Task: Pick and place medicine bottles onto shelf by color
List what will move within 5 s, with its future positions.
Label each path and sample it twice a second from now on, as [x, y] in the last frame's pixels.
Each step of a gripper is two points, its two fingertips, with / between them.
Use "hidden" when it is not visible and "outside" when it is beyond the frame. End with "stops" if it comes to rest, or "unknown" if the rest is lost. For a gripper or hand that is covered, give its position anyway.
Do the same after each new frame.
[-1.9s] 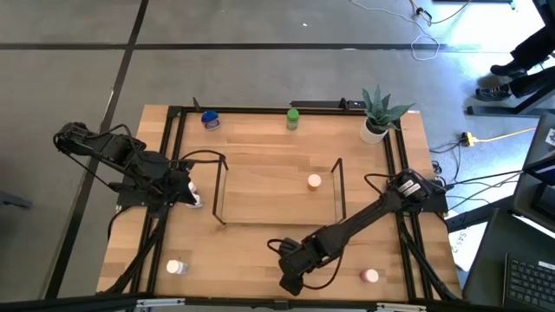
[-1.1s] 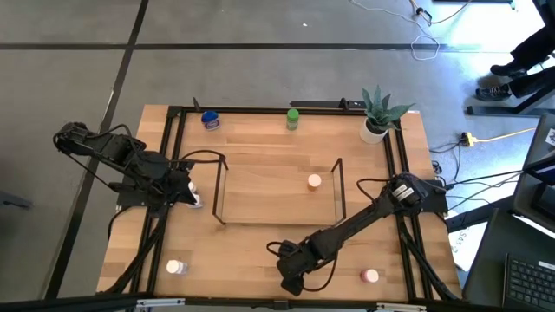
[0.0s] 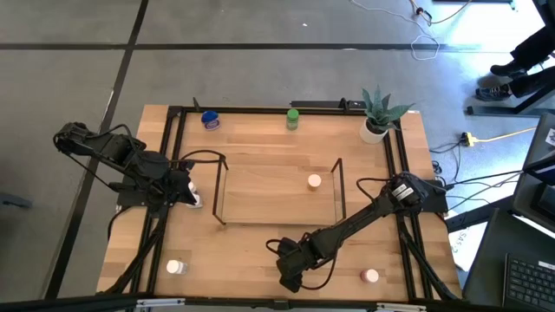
robot's right gripper: [289, 273]/[296, 260] [290, 271]/[296, 262] [289, 269]/[295, 260] [286, 232]/[293, 223] [284, 199]/[290, 190] [285, 199]/[288, 188] [290, 204]/[291, 193] [286, 195]/[287, 185] [283, 190]/[284, 180] stops

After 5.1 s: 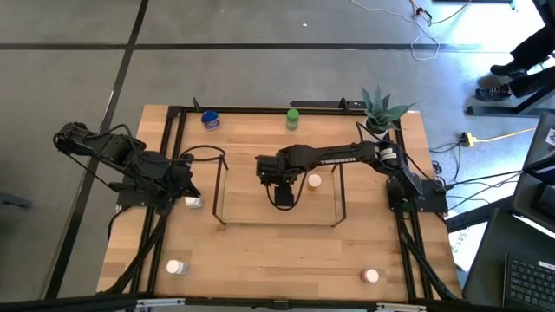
robot's left gripper: [200, 196]/[200, 197] [200, 196]/[200, 197] [200, 196]/[200, 197] [201, 193]/[201, 195] [206, 178]/[206, 180] [207, 160]/[207, 161] [204, 144]/[205, 145] [203, 141]/[204, 142] stops
robot's right gripper: [279, 191]/[280, 180] [279, 192]/[279, 179] [277, 189]/[278, 176] [272, 179]/[274, 165] [279, 140]/[284, 129] [289, 110]/[300, 103] [291, 109]/[302, 103] [290, 119]/[300, 113] [288, 118]/[298, 114] [287, 117]/[297, 113] [284, 115]/[294, 111]

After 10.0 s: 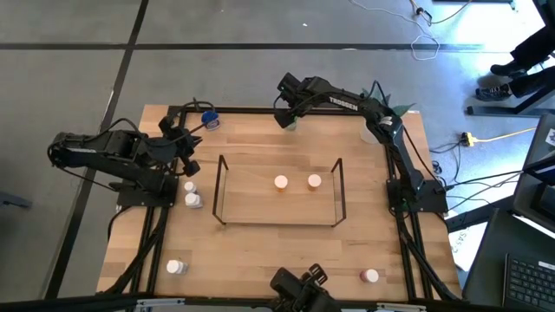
bottle with green cap: [290, 120] [290, 120] [282, 119] [273, 118] [263, 135] [256, 156] [256, 164] [256, 170] stops
robot's left gripper: [202, 138]/[203, 139] [202, 138]/[203, 139] [202, 138]/[203, 139] [202, 138]/[203, 139] [202, 138]/[203, 139] [205, 147]/[206, 149] [207, 158]/[207, 160] [207, 163]/[207, 165] stops
robot's right gripper: [288, 120]/[297, 114] [287, 119]/[296, 114] [281, 120]/[289, 115] [264, 120]/[273, 115] [255, 148]/[263, 140] [249, 162]/[256, 153] [253, 175]/[260, 167] stops

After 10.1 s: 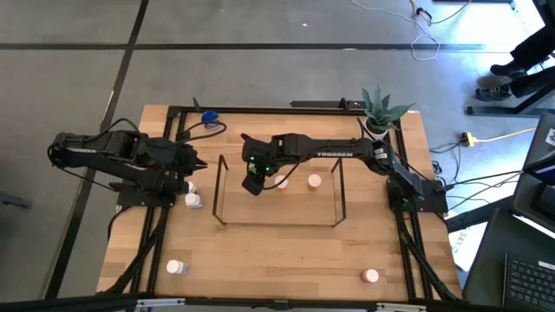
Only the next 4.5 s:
robot's right gripper: [250, 180]/[257, 171] [250, 182]/[257, 172] [249, 182]/[256, 172] [248, 182]/[255, 172] [247, 182]/[254, 172] [247, 182]/[254, 172] [247, 181]/[255, 169] [246, 183]/[255, 171] [245, 177]/[253, 164] [250, 174]/[255, 159]

